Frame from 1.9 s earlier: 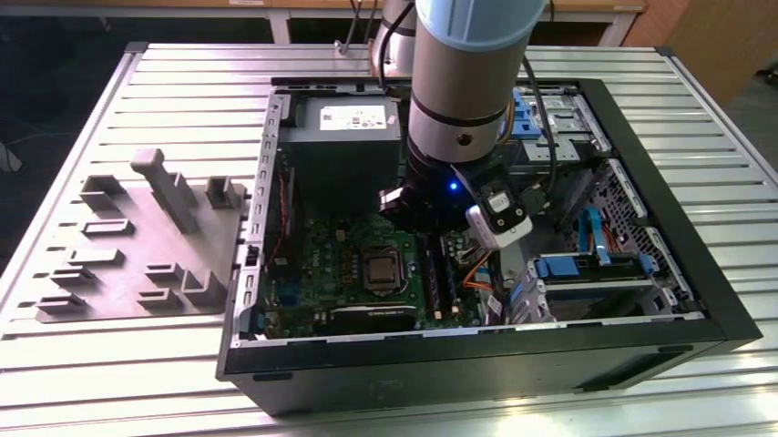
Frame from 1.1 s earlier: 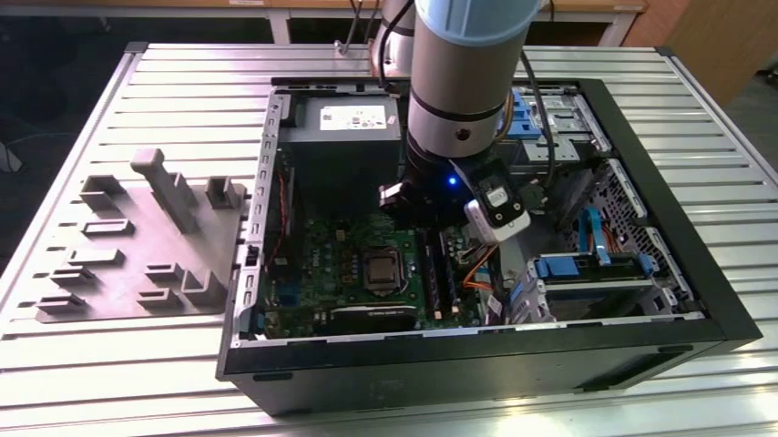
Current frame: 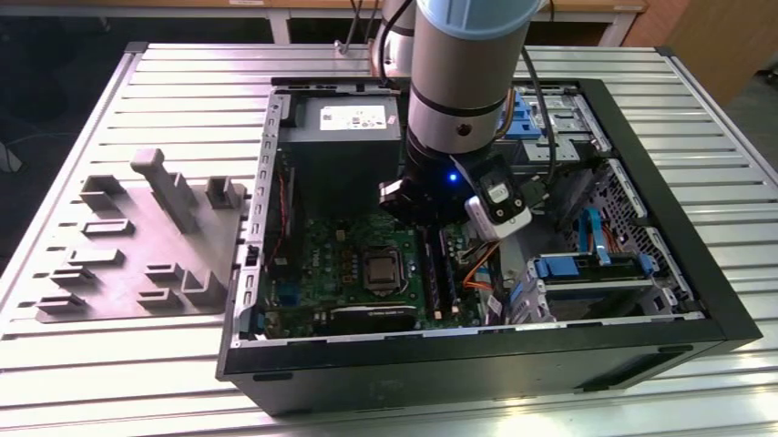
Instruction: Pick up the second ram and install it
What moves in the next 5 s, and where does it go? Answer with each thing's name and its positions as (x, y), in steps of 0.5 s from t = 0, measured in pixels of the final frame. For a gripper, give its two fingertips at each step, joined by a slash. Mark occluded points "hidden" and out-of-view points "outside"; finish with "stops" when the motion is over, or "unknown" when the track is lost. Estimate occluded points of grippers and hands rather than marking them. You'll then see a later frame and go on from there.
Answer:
gripper: (431, 239)/(430, 239) (431, 239)/(430, 239) (430, 238)/(430, 238) (430, 235)/(430, 235) (429, 232)/(429, 232) (429, 227)/(428, 227) (428, 223)/(428, 223) stops

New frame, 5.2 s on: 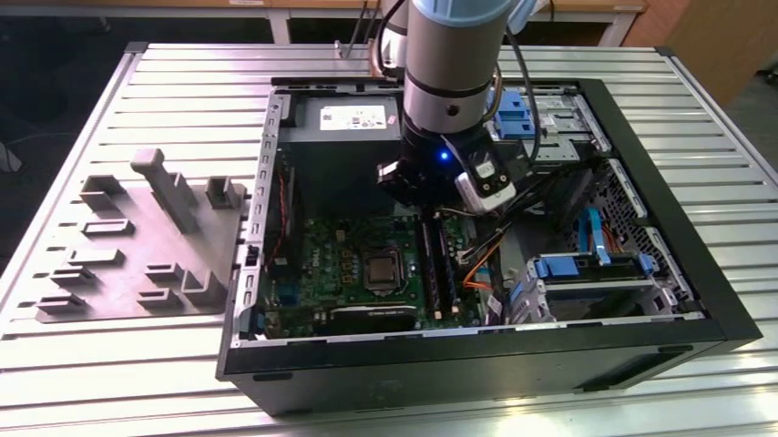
gripper: (426, 220)/(426, 220) (425, 222)/(425, 222) (425, 223)/(425, 223) (425, 224)/(425, 224) (425, 224)/(425, 224) (425, 224)/(425, 224) (426, 220)/(425, 220) (426, 219)/(426, 219) (426, 221)/(426, 221) (428, 230)/(427, 230) (429, 241)/(429, 241)

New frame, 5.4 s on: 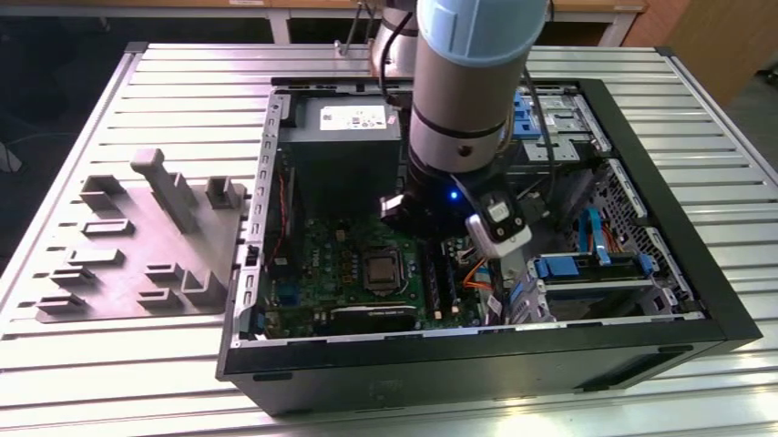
gripper: (431, 250)/(431, 250) (433, 263)/(433, 263) (434, 272)/(434, 272) (434, 272)/(434, 272) (434, 273)/(434, 273) (434, 274)/(434, 274) (435, 279)/(435, 279) stops

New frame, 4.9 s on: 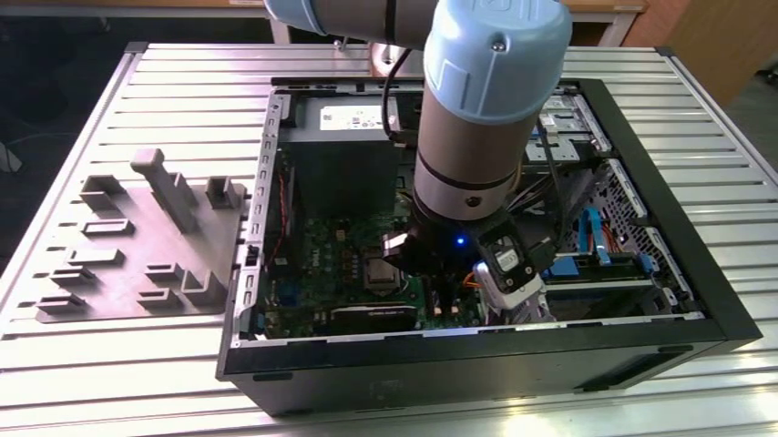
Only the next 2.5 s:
gripper: (434, 285)/(434, 285) (435, 284)/(434, 284) (436, 279)/(436, 279) (437, 276)/(437, 276) (437, 274)/(437, 274) (435, 262)/(435, 262)

